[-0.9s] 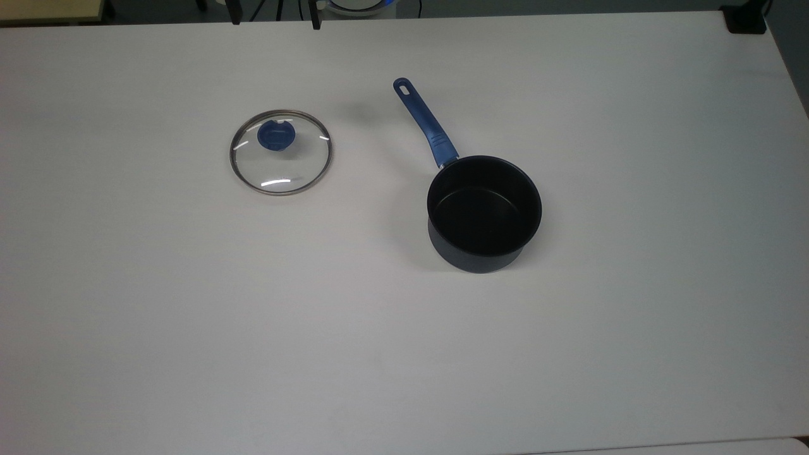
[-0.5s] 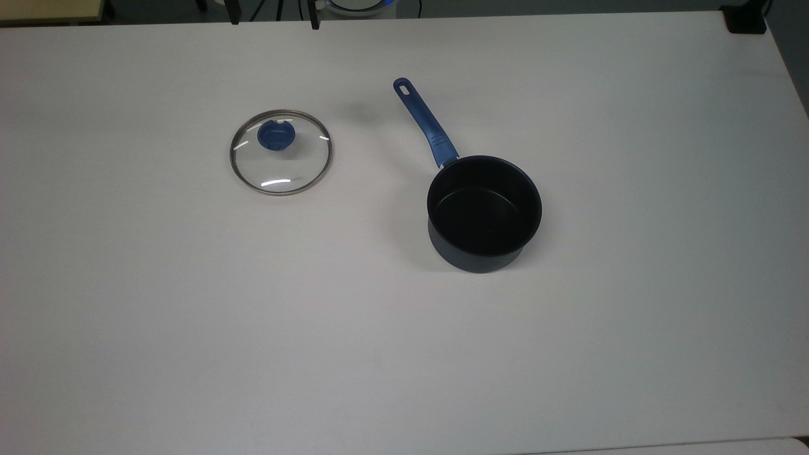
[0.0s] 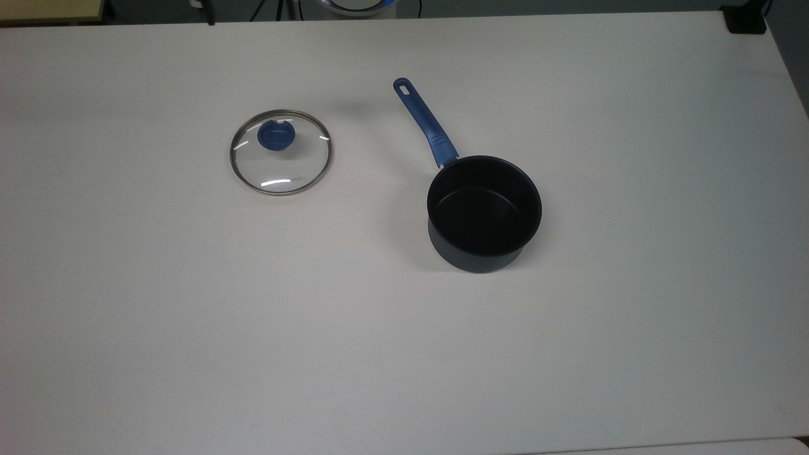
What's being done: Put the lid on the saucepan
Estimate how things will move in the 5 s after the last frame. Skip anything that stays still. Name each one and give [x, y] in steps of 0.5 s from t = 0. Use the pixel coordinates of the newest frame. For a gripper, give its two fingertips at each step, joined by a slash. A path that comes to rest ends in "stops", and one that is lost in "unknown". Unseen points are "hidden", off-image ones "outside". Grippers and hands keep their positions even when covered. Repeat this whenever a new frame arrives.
glass lid with blue knob: [281, 152] [281, 152] [281, 152] [281, 152] [284, 150] [299, 139] [352, 137] [447, 183] [483, 201] [489, 206] [489, 206]
gripper: [217, 21]/[291, 16] [222, 88]/[282, 92] [252, 148]/[303, 158] [256, 149]/[306, 161] [268, 146]/[310, 155] [273, 131]/[309, 139] [318, 109]/[362, 117] [437, 169]/[480, 179] [467, 187]/[509, 198] [472, 193]/[520, 207] [414, 147]/[476, 169]

